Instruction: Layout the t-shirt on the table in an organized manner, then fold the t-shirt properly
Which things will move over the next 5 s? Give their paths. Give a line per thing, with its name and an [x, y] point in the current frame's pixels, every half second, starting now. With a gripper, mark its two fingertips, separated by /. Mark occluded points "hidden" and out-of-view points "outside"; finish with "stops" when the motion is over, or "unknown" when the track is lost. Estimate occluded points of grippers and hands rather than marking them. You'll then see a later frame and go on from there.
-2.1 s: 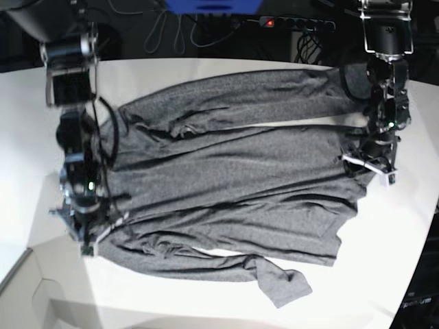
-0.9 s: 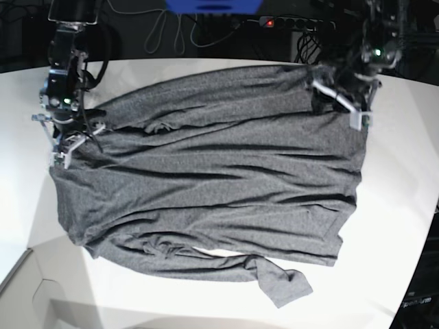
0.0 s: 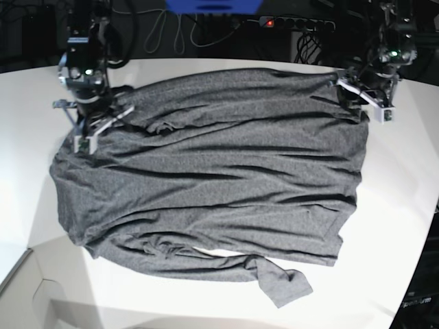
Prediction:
grey long-sleeved t-shirt: [215, 175] [211, 176] [209, 170] [208, 166] [209, 165] [209, 164] [209, 164] [209, 164] [209, 166] [207, 168] [206, 172]
robot's left gripper: [357, 100]/[341, 102] [366, 106]/[350, 108] [372, 107]/[356, 109] [380, 104]/[364, 108] [387, 122]/[371, 125] [386, 106]/[368, 109] [383, 92]/[359, 96] [378, 90]/[362, 93] [369, 91]/[368, 92] [368, 96]/[367, 96] [371, 112]/[370, 112]
robot's right gripper: [102, 133]/[102, 133] [115, 114]/[114, 114] [121, 82]/[120, 82] [121, 73]/[120, 73] [119, 85]/[118, 85] [122, 84]/[120, 84] [133, 82]/[122, 85] [126, 87]/[114, 90] [136, 75]/[109, 80] [137, 71]/[121, 74] [115, 81]/[113, 82]

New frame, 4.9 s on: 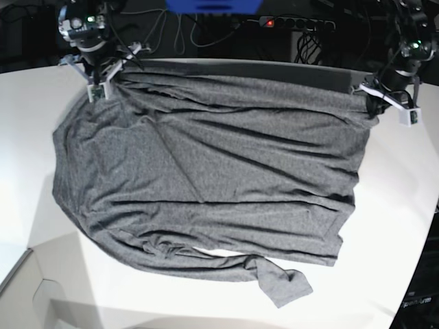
grey long-sleeved t-shirt: [206, 171] [205, 180] [204, 188] [205, 190] [206, 190] [206, 189] [206, 189] [206, 189] [206, 189] [207, 188] [209, 183]
robot's left gripper: [372, 112]/[370, 113] [372, 119]/[371, 119] [376, 138]/[374, 138] [369, 141]/[367, 141] [367, 140]/[365, 140] [368, 125]/[352, 130] [371, 126]/[345, 135] [356, 137]/[335, 142] [344, 138]/[342, 138] [345, 138]/[344, 138] [363, 133]/[361, 134]
robot's right gripper: [118, 77]/[116, 77] [110, 94]/[107, 94] [108, 125]/[105, 125] [110, 148]/[108, 148] [123, 153]/[120, 153] [132, 156]/[118, 158] [127, 148]/[113, 150] [132, 136]/[109, 140] [133, 147]/[110, 151] [126, 147]/[120, 148] [118, 131]/[117, 131]

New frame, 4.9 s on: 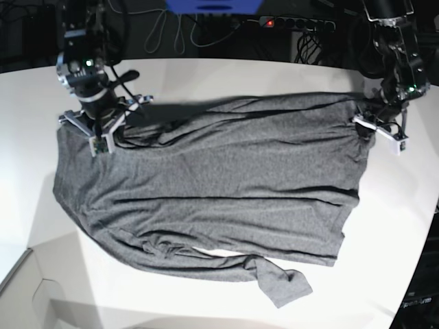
grey long-sleeved t-shirt: [210, 185] [207, 177] [206, 171] stops
robot's left gripper: [359, 132]/[358, 133] [364, 129]/[363, 130] [365, 122]/[363, 123] [366, 116]/[361, 117] [374, 114]/[355, 117] [391, 103]/[364, 111] [377, 99]/[352, 109] [360, 109]/[351, 112] [355, 111]/[353, 111] [355, 112]/[354, 113] [355, 115]/[353, 116]
robot's right gripper: [119, 137]/[118, 137] [107, 110]/[106, 110] [112, 89]/[111, 90] [122, 82]/[109, 84] [129, 80]/[107, 84] [129, 82]/[106, 86] [130, 82]/[106, 86] [160, 74]/[136, 81] [155, 102]/[131, 106] [144, 81]/[120, 84] [181, 70]/[157, 75]

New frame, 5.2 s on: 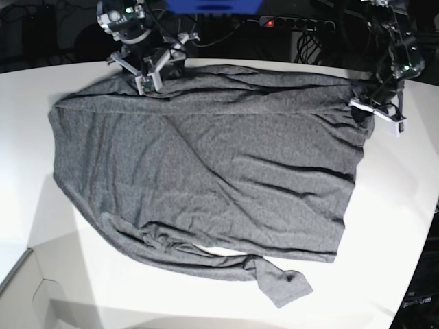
grey long-sleeved t-shirt: [206, 169] [206, 168] [206, 167] [208, 165] [212, 165] [213, 168] [211, 172] [208, 178] [204, 184] [201, 187] [200, 187]
robot's left gripper: [356, 115]/[355, 116] [358, 115]/[356, 116] [358, 115]/[356, 116] [358, 116]/[356, 116] [376, 109]/[374, 109] [379, 115]/[378, 116] [381, 128]/[380, 129] [380, 150]/[379, 151] [369, 164]/[367, 165] [358, 178]/[356, 179] [346, 189]/[343, 191]
robot's right gripper: [181, 70]/[158, 75] [174, 77]/[163, 80] [170, 64]/[168, 64] [165, 46]/[164, 46] [167, 50]/[165, 51] [175, 65]/[173, 65] [174, 78]/[173, 79] [171, 105]/[169, 106] [161, 126]/[159, 127] [157, 134]/[155, 135] [158, 139]/[155, 140]

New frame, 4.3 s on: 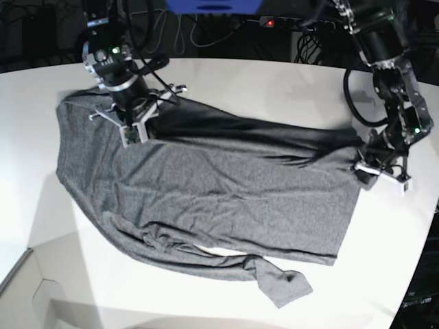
robot's left gripper: [359, 172]/[358, 173] [356, 190]/[354, 191] [360, 187]/[345, 194] [374, 163]/[357, 173] [362, 170]/[343, 181] [350, 176]/[347, 178] [352, 177]/[351, 178] [352, 177]/[351, 178] [357, 177]/[356, 177] [359, 180]/[358, 180] [360, 184]/[359, 185]
robot's right gripper: [156, 133]/[154, 133] [157, 139]/[155, 140] [153, 142]/[137, 145] [130, 133]/[109, 134] [129, 125]/[109, 127] [118, 103]/[95, 105] [138, 103]/[115, 108] [139, 99]/[119, 103] [122, 118]/[120, 118] [117, 146]/[116, 146] [116, 152]/[96, 158]

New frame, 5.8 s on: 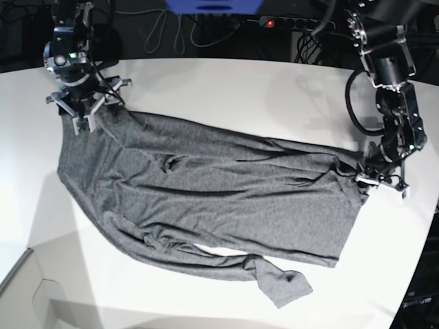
grey long-sleeved t-shirt: [203, 194] [203, 192] [204, 184] [214, 160] [218, 149] [219, 145] stops
robot's left gripper: [360, 184]/[359, 184] [364, 183]/[363, 184] [368, 180]/[367, 181] [390, 141]/[389, 142] [391, 118]/[389, 119] [395, 112]/[394, 113] [404, 107]/[388, 118] [420, 114]/[406, 128] [427, 137]/[413, 152] [423, 172]/[407, 186] [401, 210]/[380, 219]
robot's right gripper: [113, 113]/[89, 117] [106, 115]/[89, 118] [92, 99]/[89, 100] [102, 78]/[100, 79] [104, 66]/[101, 67] [107, 64]/[101, 66] [105, 70]/[91, 75] [100, 80]/[78, 86] [90, 99]/[68, 104] [102, 144]/[76, 149] [118, 193]/[95, 195]

